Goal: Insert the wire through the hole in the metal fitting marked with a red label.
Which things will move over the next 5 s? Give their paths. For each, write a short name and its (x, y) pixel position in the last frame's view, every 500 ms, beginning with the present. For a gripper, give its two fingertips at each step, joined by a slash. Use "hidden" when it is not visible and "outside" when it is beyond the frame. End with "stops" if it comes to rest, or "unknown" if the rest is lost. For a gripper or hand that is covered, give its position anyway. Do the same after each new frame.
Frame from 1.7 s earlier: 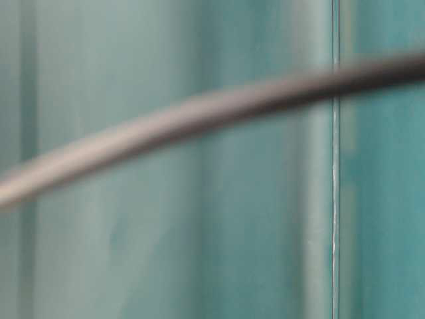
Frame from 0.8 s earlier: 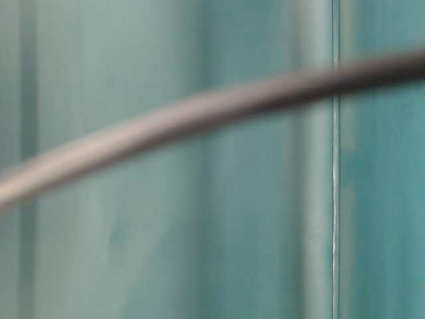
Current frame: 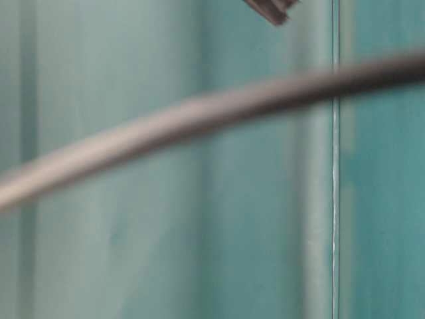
right gripper: (281, 23)/(292, 5) (338, 38)/(355, 22) (382, 52)/(404, 37) (411, 58)/(422, 42) (423, 71)/(424, 54) outside outside outside outside (417, 66)/(418, 63) (374, 54)/(380, 51)

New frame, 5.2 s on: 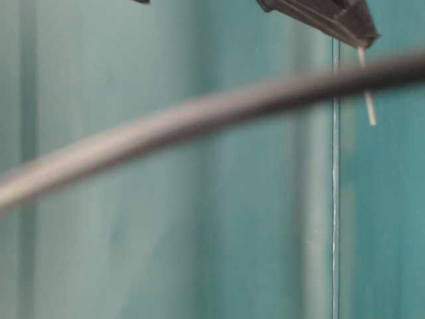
thin white wire: (367, 86) (329, 68) (389, 60) hidden hidden hidden hidden hidden hidden hidden hidden
right gripper: (361, 47)/(368, 45) (329, 26)/(337, 24) (389, 14)/(398, 13) outside outside outside outside outside outside outside outside

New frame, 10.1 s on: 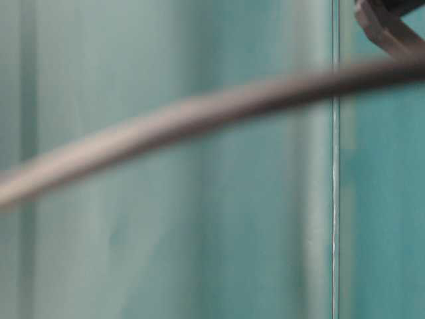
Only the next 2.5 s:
right gripper: outside outside outside outside (421, 64)/(424, 50) (321, 52)/(352, 42)

